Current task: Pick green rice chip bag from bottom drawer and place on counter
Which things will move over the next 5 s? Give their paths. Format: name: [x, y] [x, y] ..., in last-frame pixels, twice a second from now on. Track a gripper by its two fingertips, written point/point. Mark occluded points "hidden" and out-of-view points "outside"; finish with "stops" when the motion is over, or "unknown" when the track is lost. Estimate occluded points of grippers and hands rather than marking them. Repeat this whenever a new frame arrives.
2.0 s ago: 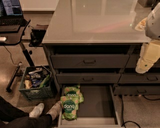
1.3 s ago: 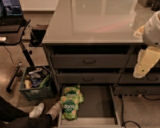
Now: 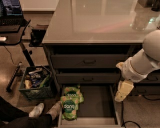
robot gripper: [116, 66]/[117, 100] [109, 70]/[109, 102] [101, 73]/[101, 103] [96, 75]/[96, 103] [94, 77]/[95, 103] [92, 81]/[91, 105] [89, 85]/[87, 106] [86, 86]/[85, 106] [84, 87]/[82, 106] [81, 88]/[80, 107] [80, 89]/[78, 107]

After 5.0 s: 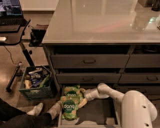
green rice chip bag: [70, 107] [70, 107] [70, 107] [69, 108] [69, 108] [69, 109] [69, 111] [69, 111] [68, 112] [69, 109] [70, 105]
robot gripper: [80, 89]/[78, 107] [79, 91]/[78, 108] [78, 91]/[77, 109] [77, 93]/[75, 108] [76, 94]/[74, 108] [75, 96]/[73, 108] [74, 98]/[72, 106] [72, 100]/[72, 105] [71, 101]/[72, 104] [72, 101]/[72, 103] [74, 97]/[73, 100]

